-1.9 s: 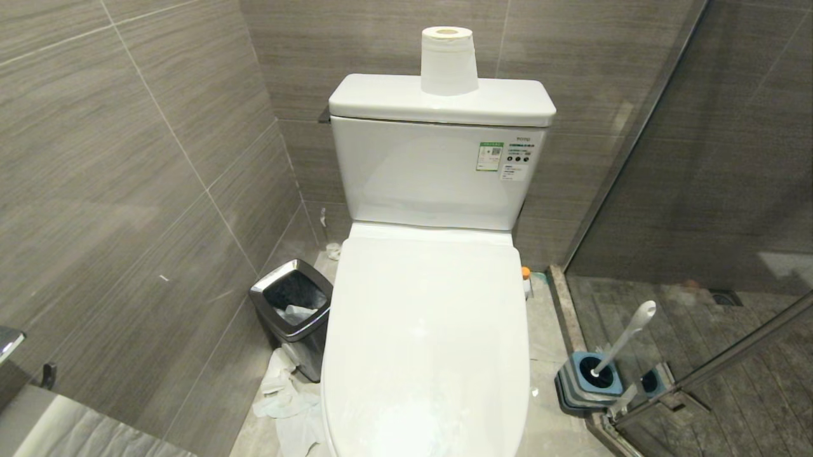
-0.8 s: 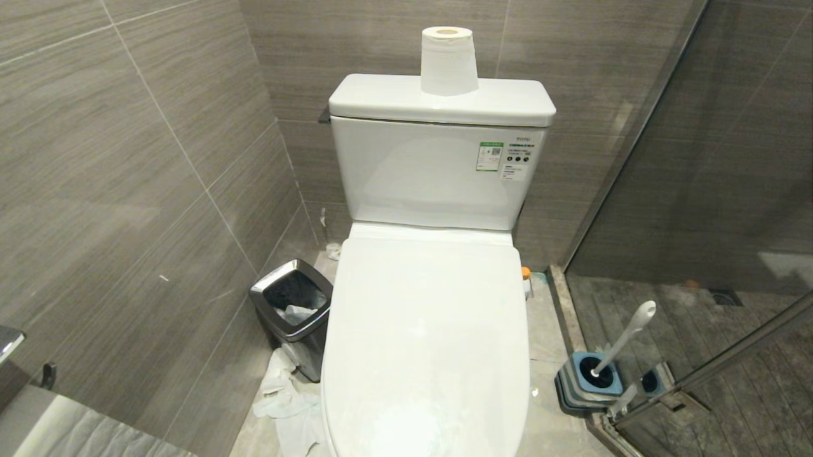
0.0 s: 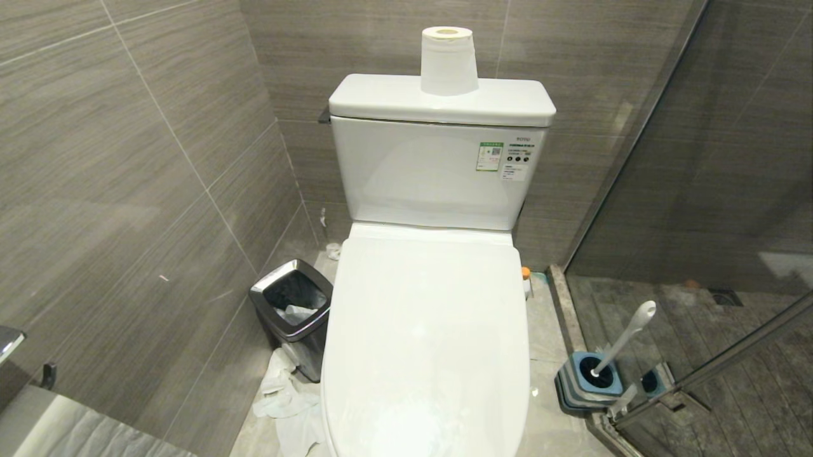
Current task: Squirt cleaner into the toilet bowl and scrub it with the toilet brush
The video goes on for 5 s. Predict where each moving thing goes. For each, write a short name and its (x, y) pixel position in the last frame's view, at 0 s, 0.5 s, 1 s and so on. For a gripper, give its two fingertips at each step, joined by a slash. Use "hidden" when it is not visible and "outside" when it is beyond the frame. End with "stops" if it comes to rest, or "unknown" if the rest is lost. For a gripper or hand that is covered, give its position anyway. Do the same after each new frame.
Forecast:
robot's left gripper: outside outside outside (93, 254)/(96, 255) (197, 243)/(198, 244) (258, 245)/(259, 245) (302, 260)/(303, 260) (294, 276)/(294, 275) (279, 304)/(281, 301) (278, 319)/(283, 310) (288, 353)/(293, 341)

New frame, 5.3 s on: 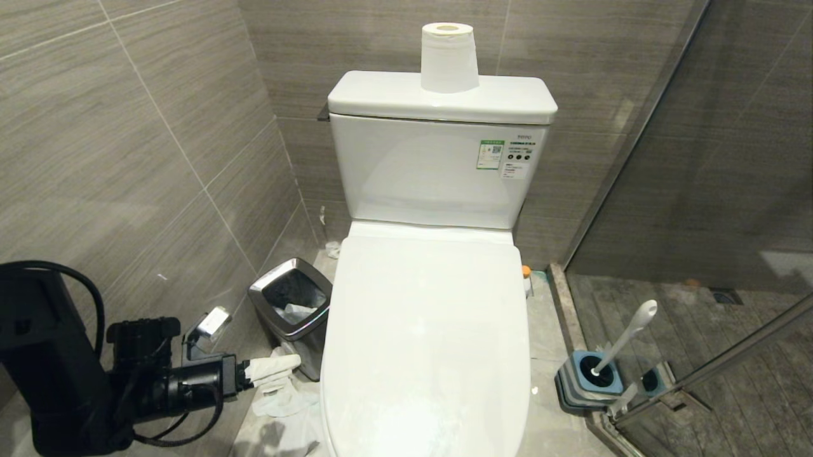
robot's left gripper: (290, 370)/(299, 362) (304, 395)/(316, 398) (310, 412)/(323, 415) (316, 421)/(330, 426) (319, 423)/(336, 428) (321, 428)/(339, 432) (314, 418)/(323, 425) (312, 417)/(321, 423) (313, 410)/(323, 419) (315, 402)/(325, 409) (315, 399)/(324, 404)

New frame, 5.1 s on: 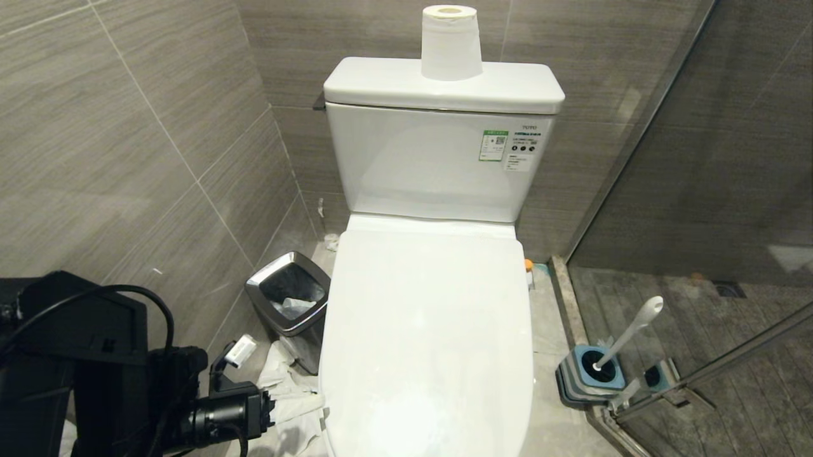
robot's left gripper: (315, 397)/(324, 402) (310, 386)/(318, 387) (307, 380)/(315, 381) (295, 373)/(291, 368) (295, 378)/(290, 371) (302, 399)/(299, 401) (308, 414)/(307, 421) (314, 418)/(318, 429) (321, 420)/(329, 436) (326, 436)/(333, 454) (328, 446)/outside

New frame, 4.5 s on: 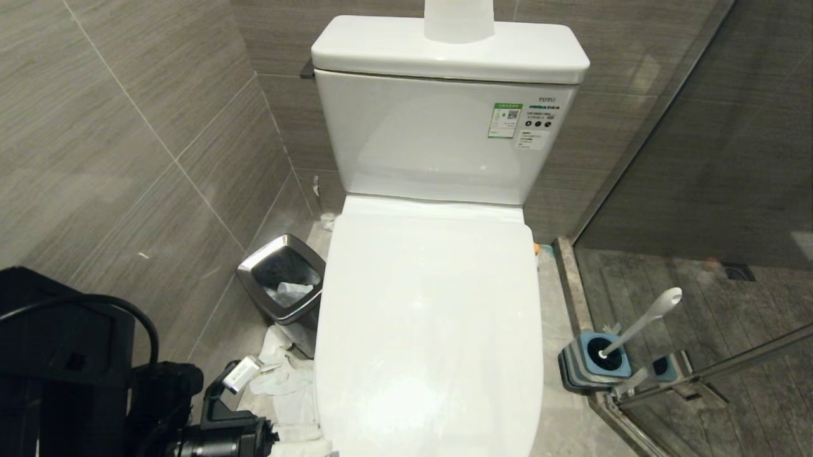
white toilet lid with seat: (429, 348) (431, 349) (432, 350) (434, 348) (438, 328) (441, 302) (444, 271) (445, 225) (448, 181) (450, 143) (451, 121)
robot's left gripper: (326, 439)/outside (328, 445)/outside (329, 423)/(322, 445) (320, 404)/(302, 413) (306, 366)/(245, 346) (347, 336)/(298, 306) (370, 283)/(325, 240) (372, 235)/(313, 165) (374, 190)/(306, 100) (386, 137)/(333, 45) (384, 91)/outside

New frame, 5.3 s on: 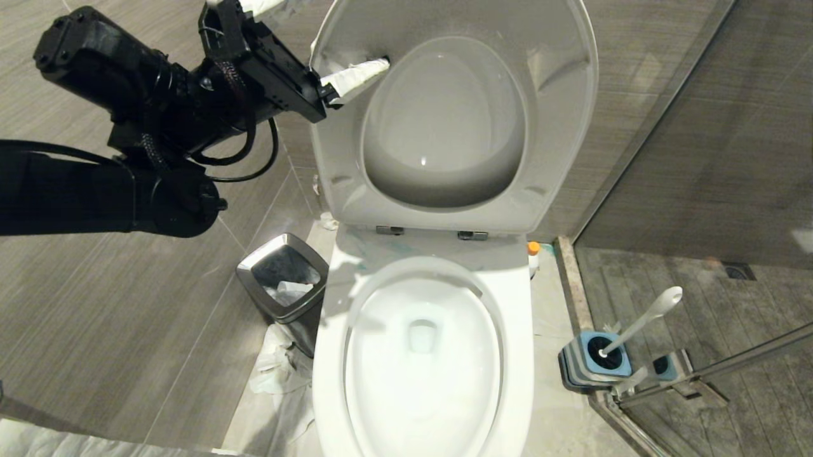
robot's left gripper: (387, 65)/outside (385, 69)/(361, 10) (377, 98)/(365, 61) (370, 110)/(373, 90) (363, 123)/(368, 94) (352, 123)/(355, 80) (313, 88)/outside (252, 100)/(292, 72) (143, 35)/(165, 18) outside outside

